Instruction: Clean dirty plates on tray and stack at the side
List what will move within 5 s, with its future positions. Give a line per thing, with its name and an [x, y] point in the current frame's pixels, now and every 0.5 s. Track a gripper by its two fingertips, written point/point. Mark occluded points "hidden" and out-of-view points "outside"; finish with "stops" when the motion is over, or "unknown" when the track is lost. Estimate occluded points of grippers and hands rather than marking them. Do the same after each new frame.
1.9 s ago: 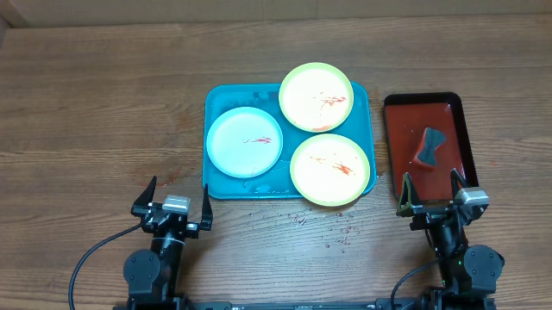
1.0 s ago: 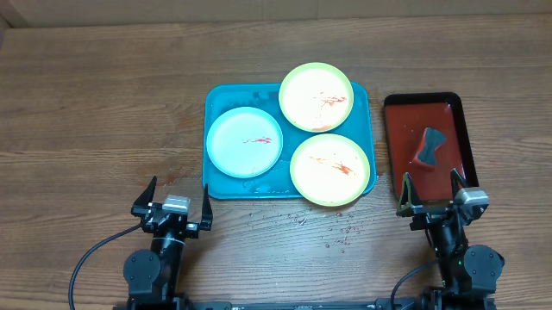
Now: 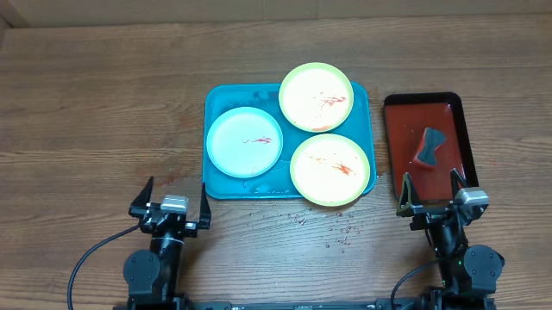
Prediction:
light blue plate: [244, 142] [244, 142] [244, 142] [244, 142] [244, 142] [244, 142] [244, 142] [247, 141] [251, 136] stops
robot's left gripper: [153, 179]/[201, 183] [152, 175]/[201, 180] [151, 141]/[200, 152] [168, 120]/[210, 120] [195, 144]/[225, 130] [205, 152]/[229, 143] [209, 169]/[225, 162] [211, 156]/[226, 150] [215, 138]/[226, 136] [220, 133]/[220, 133] [219, 140]/[219, 140]
robot's right gripper: [404, 174]/[451, 170] [400, 175]/[446, 167] [416, 148]/[466, 145] [417, 115]/[465, 121] [406, 131]/[444, 138] [410, 132]/[440, 137] [411, 132]/[439, 137] [411, 132]/[439, 137] [411, 132]/[439, 137] [413, 129]/[441, 135] [420, 131]/[437, 136]

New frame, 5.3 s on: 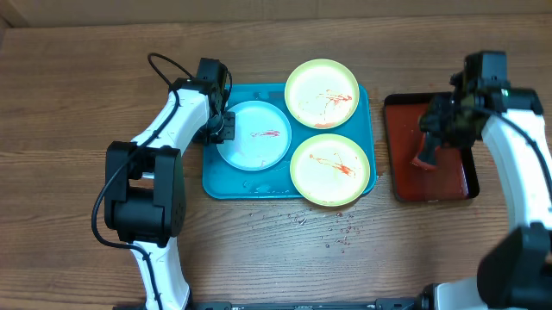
red and dark sponge: [429, 148] [428, 148] [427, 152] [416, 149] [354, 101] [287, 129] [276, 134] [265, 139] [273, 139] [275, 135] [267, 142]
robot's right gripper: [421, 124]/[438, 131] [430, 138]/[445, 145] [428, 149]/[434, 151] [429, 154]/[429, 154] [347, 100]/[347, 100] [287, 128]/[287, 128] [273, 137]/[273, 137] [259, 141]/[259, 141] [254, 159]/[254, 159] [282, 128]/[282, 128] [249, 138]/[249, 138]

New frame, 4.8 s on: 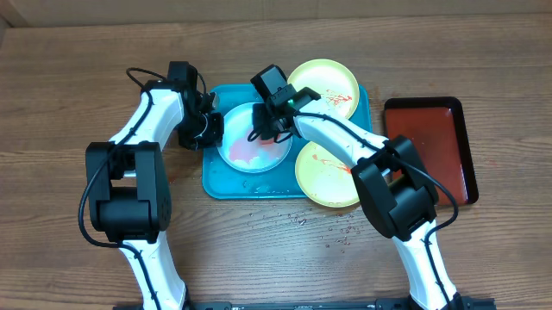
red and dark sponge: [270, 129] [261, 161] [256, 146] [252, 141] [261, 149] [267, 130] [257, 132] [247, 147] [258, 145] [269, 142] [276, 143]
robot's right gripper: [261, 125]/[261, 125] [260, 166]/[260, 166] [279, 124]/[280, 124] [245, 142]/[245, 142] [264, 162]/[264, 162] [272, 110]/[272, 110] [246, 133]/[246, 133] [244, 151]/[244, 151] [256, 136]/[256, 136] [280, 119]/[281, 119] [277, 145]/[277, 145]

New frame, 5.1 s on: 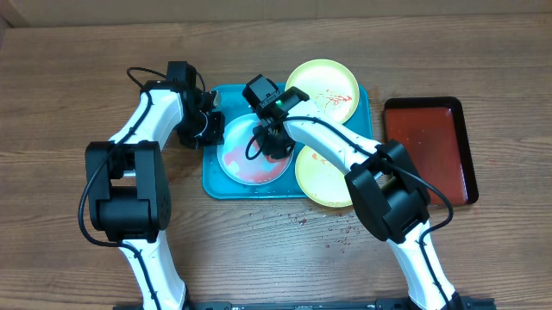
light blue plate: [255, 149] [255, 147] [256, 142] [257, 145] [256, 149] [256, 147] [257, 141] [256, 134] [251, 124] [229, 101] [230, 87]
red and dark sponge: [275, 145] [252, 145] [252, 131] [271, 131] [276, 145] [274, 138] [290, 116] [316, 94] [339, 76] stops
robot's left gripper: [222, 143]/[222, 143] [221, 143]/[222, 143] [221, 143]/[222, 143] [222, 142]/[222, 142] [223, 142]/[223, 142] [223, 144]/[223, 144] [217, 146]/[228, 145] [227, 141]/[228, 141] [212, 112]/[212, 112] [192, 96]/[192, 96] [196, 82]/[196, 82]
robot's right gripper: [273, 148]/[273, 148] [238, 149]/[238, 149] [251, 124]/[251, 124] [283, 127]/[283, 127] [280, 147]/[280, 147] [262, 157]/[262, 157] [300, 86]/[300, 86] [328, 71]/[328, 71] [337, 72]/[337, 72] stops

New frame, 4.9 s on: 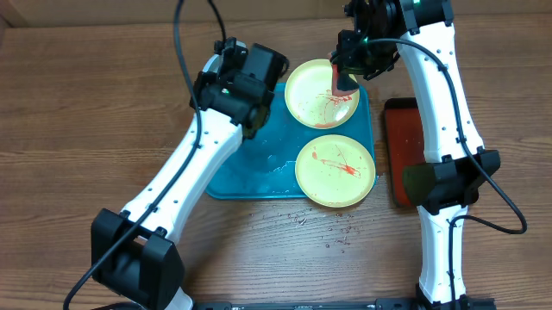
light blue plate: [231, 88] [224, 84] [232, 88] [234, 104] [176, 99] [142, 130] [148, 141] stops
robot's left gripper: [196, 84]/[196, 84] [196, 75]/[196, 75] [197, 75]/[197, 75] [210, 98]/[210, 98] [132, 114]/[132, 114] [112, 152]/[112, 152] [109, 163]/[122, 152] [127, 111]/[147, 103] [226, 75]/[251, 76] [269, 91]/[290, 95] [277, 91]/[289, 94]

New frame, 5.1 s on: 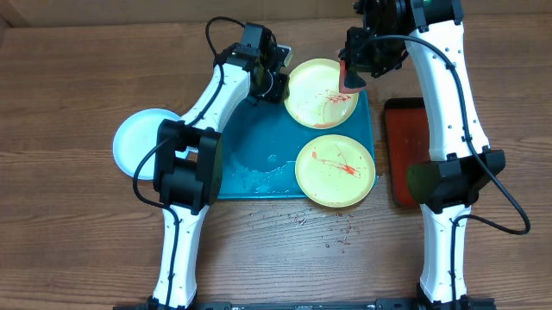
yellow plate: [321, 93] [309, 110] [268, 125] [260, 127] [262, 127] [257, 124] [261, 123] stops
yellow plate: [335, 171] [337, 179] stops
red and dark sponge: [351, 73] [351, 73] [351, 73] [348, 82] [336, 93] [292, 107] [283, 121] [283, 122] [280, 126] [288, 125] [292, 122]
robot's left gripper: [280, 92]/[287, 94] [278, 104]/[278, 104] [224, 135]/[229, 135] [217, 119]/[233, 121] [233, 126]/[233, 126] [224, 126]/[225, 126] [229, 128]/[229, 128] stops
robot's right gripper: [349, 69]/[349, 69] [349, 69]/[349, 69] [349, 69]/[349, 69] [347, 75]/[347, 75] [335, 87]/[335, 87] [287, 106]/[287, 106] [283, 116]/[283, 116] [283, 121]/[283, 121] [262, 143]/[262, 143] [282, 139]/[282, 139] [287, 118]/[287, 118]

